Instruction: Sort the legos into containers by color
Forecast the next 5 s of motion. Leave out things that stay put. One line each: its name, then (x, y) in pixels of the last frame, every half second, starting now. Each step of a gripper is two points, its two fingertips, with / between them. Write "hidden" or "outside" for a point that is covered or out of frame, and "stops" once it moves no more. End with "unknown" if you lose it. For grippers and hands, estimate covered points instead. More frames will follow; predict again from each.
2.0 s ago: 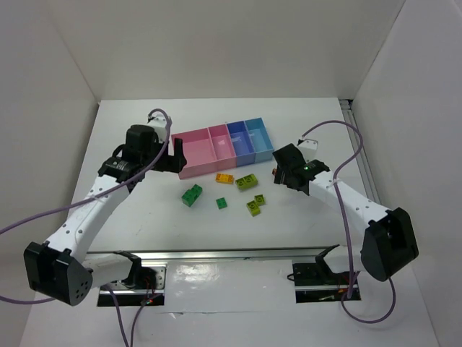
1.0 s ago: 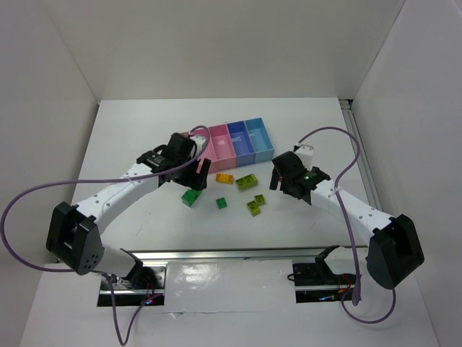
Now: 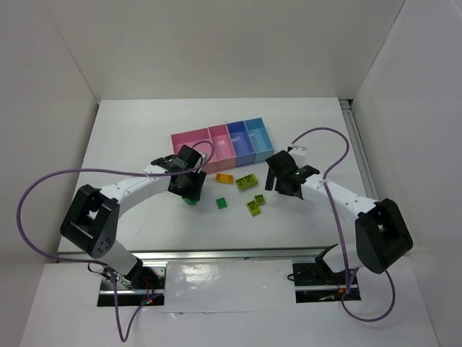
small green brick: (190, 200) (193, 201) (196, 200) (220, 176) (224, 172) (224, 171) (222, 171) (223, 174) (224, 171) (216, 155) (197, 153)
small green brick: hidden (200, 191) (202, 190) (227, 163) (234, 160) (233, 159) (234, 160) hidden hidden hidden hidden
long green brick: (193, 196) (197, 196) (199, 195) (224, 170) (230, 168) (229, 168) (229, 169) (228, 177) (230, 174) (240, 172) (249, 174)
small green brick: hidden (198, 195) (200, 195) (226, 169) (232, 167) (232, 167) (232, 169) (231, 176) (232, 174) (242, 171) (251, 173)
robot's left gripper: (182, 193)/(196, 198) (182, 197)/(195, 201) (191, 198)/(195, 199) (215, 175)/(217, 176) (221, 172)/(221, 172) (220, 172)/(220, 172) (219, 174)/(219, 174) (221, 177)/(221, 177) (223, 172)/(223, 173) (215, 160)/(216, 160) (187, 157)/(197, 155)
robot's right gripper: (274, 186)/(297, 191) (273, 186)/(296, 190) (272, 185)/(296, 190) (244, 176)/(261, 174) (232, 180)/(240, 175) (227, 178)/(232, 172) (225, 176)/(229, 172) (222, 174)/(224, 172) (223, 175)/(224, 174) (234, 169)/(236, 169) (246, 169)/(253, 169)

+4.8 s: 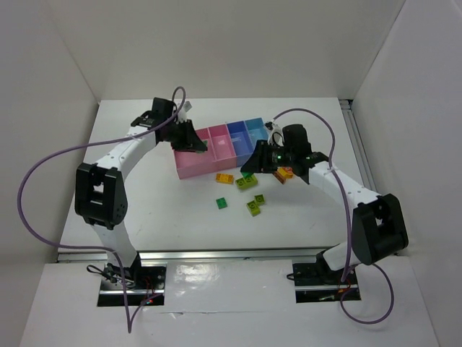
small green brick: (202, 147) (189, 161) stops
long green brick: (248, 173) (251, 175) (254, 180) (257, 184) (258, 187) (259, 185) (253, 175) (247, 174) (244, 175) (244, 175) (229, 158)
small green brick: (250, 172) (253, 173) (255, 178) (258, 183) (259, 186) (260, 183) (255, 175) (250, 174) (249, 177) (247, 177) (245, 177)
robot's left gripper: (198, 151)/(201, 150) (193, 148)/(207, 146) (219, 160)/(224, 159) (200, 158)/(212, 157) (201, 162)/(214, 161) (202, 162)/(214, 162) (220, 164)/(227, 165) (232, 174)/(234, 175) (240, 176)/(240, 177) (244, 179)/(244, 179) (233, 163)/(234, 163)
robot's right gripper: (242, 169)/(247, 169) (246, 171)/(252, 171) (241, 179)/(245, 178) (251, 184)/(259, 184) (251, 188)/(262, 189) (257, 186)/(264, 186) (255, 170)/(260, 170) (250, 173)/(250, 172) (247, 177)/(248, 175) stops

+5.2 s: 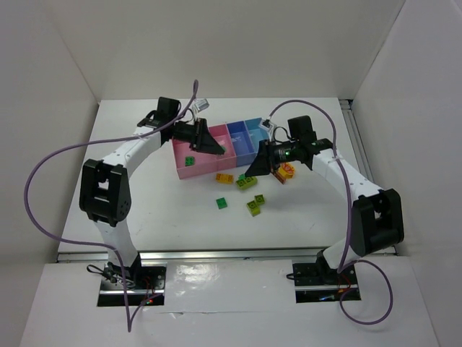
long green brick: (220, 148) (202, 155) (190, 158) (188, 153) (188, 151) hidden (188, 151) stops
small green brick: (243, 176) (236, 160) (214, 149) (206, 147) stops
small green brick: (222, 203) (222, 203) (222, 203) (222, 203) (222, 203) (222, 203) (222, 203) (221, 203) (220, 202) (217, 200) (200, 162)
robot's left gripper: (221, 153)/(222, 153) (190, 151)/(196, 150) (170, 137)/(186, 132) (148, 132)/(165, 124) (158, 148)/(174, 142) (191, 182)/(208, 180) (208, 200)/(225, 199) (208, 207)/(223, 205) (212, 205)/(225, 203) (214, 202)/(217, 201) (193, 153)/(195, 153)
robot's right gripper: (246, 174)/(248, 173) (243, 161)/(249, 161) (206, 142)/(213, 141) (191, 140)/(204, 138) (253, 166)/(265, 165) (258, 171)/(271, 171) (257, 171)/(270, 171) (260, 168)/(267, 168) (262, 161)/(270, 162) (262, 164)/(270, 164) (254, 152)/(262, 152)

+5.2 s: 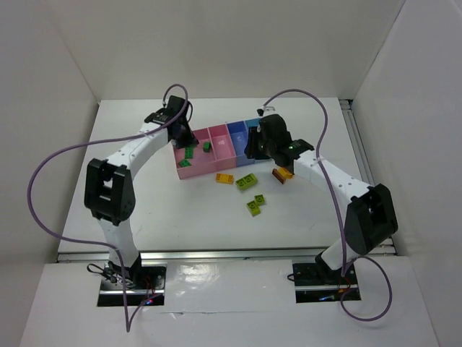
small lime brick: (242, 184) (242, 184) (242, 184) (242, 184) (242, 184) (242, 184) (240, 177) (238, 170) (239, 170) (236, 166) (236, 161)
small lime brick: (251, 179) (251, 179) (251, 179) (251, 179) hidden hidden hidden (249, 160) (249, 161) (247, 158) (247, 153)
long lime brick: (246, 181) (246, 181) (246, 181) (246, 181) (246, 181) (246, 181) (247, 175) (247, 167) (248, 167) (245, 164) (244, 159)
robot's left gripper: (189, 146)/(192, 145) (179, 143)/(196, 137) (148, 155)/(166, 144) (177, 161)/(195, 158) (232, 180)/(249, 189) (238, 175)/(253, 187) (244, 181)/(246, 183) (242, 170)/(244, 171) (242, 167)/(243, 167) (240, 162)/(241, 162) (239, 157)/(239, 157)
robot's right gripper: (246, 151)/(254, 151) (210, 144)/(217, 143) (189, 143)/(202, 139) (240, 155)/(251, 154) (270, 185)/(285, 188) (281, 184)/(296, 189) (282, 187)/(296, 192) (271, 181)/(283, 184) (255, 162)/(264, 160) (247, 159)/(251, 158) (247, 155)/(251, 154)

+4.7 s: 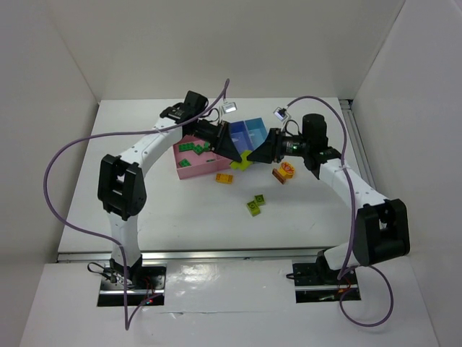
small lime brick: (236, 164) (235, 159) (230, 150) (225, 143) (222, 145) (226, 151) hidden (227, 152) stops
small lime brick: (247, 155) (247, 151) (248, 153) (249, 154) (250, 155) (247, 159) (245, 162) (244, 160) (234, 146) (225, 136) (221, 139)
long lime brick: (245, 162) (244, 158) (247, 158) (250, 159) (251, 160) (249, 164) (247, 167) (248, 168) (250, 164) (250, 141) (230, 135)
robot's left gripper: (240, 160)/(240, 160) (238, 153)/(239, 153) (234, 145)/(235, 145) (222, 139)/(224, 139) (215, 137)/(227, 135) (237, 150)/(240, 148) (248, 160)/(248, 160) (247, 160)/(247, 160) (230, 144)/(230, 144) (221, 133)/(223, 132) (200, 127)/(214, 124)
robot's right gripper: (247, 157)/(250, 156) (248, 154)/(252, 154) (251, 157)/(255, 157) (255, 155)/(260, 155) (255, 156)/(261, 157) (252, 160)/(255, 161) (251, 163)/(253, 163) (251, 163)/(254, 163) (253, 158)/(257, 159) (255, 136)/(261, 138) (233, 131)/(239, 132)

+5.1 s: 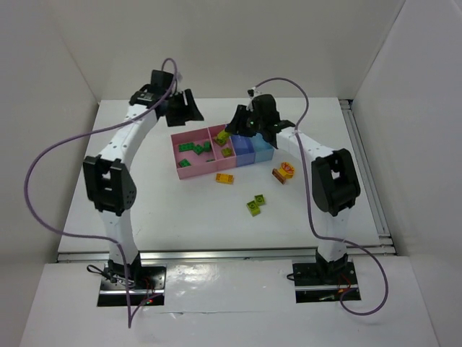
small lime brick: (260, 200) (260, 200) (260, 200) (260, 200) (264, 198) (252, 165) (226, 140) (218, 148) stops
robot's left gripper: (185, 123)/(200, 119) (168, 126)/(183, 120) (184, 140)/(200, 137) (194, 144)/(210, 142) (197, 147)/(213, 145) (181, 146)/(197, 143) (167, 152)/(186, 146) (166, 155)/(185, 149) (168, 155)/(187, 149) (170, 155)/(188, 149) (168, 158)/(186, 152)
robot's right gripper: (226, 130)/(233, 131) (222, 132)/(231, 133) (250, 170)/(268, 171) (250, 193)/(268, 194) (260, 196)/(268, 196) (248, 162)/(256, 162) (220, 137)/(229, 137) (228, 170)/(246, 167) (244, 206)/(262, 200) (248, 205)/(256, 202) (224, 154)/(231, 152)

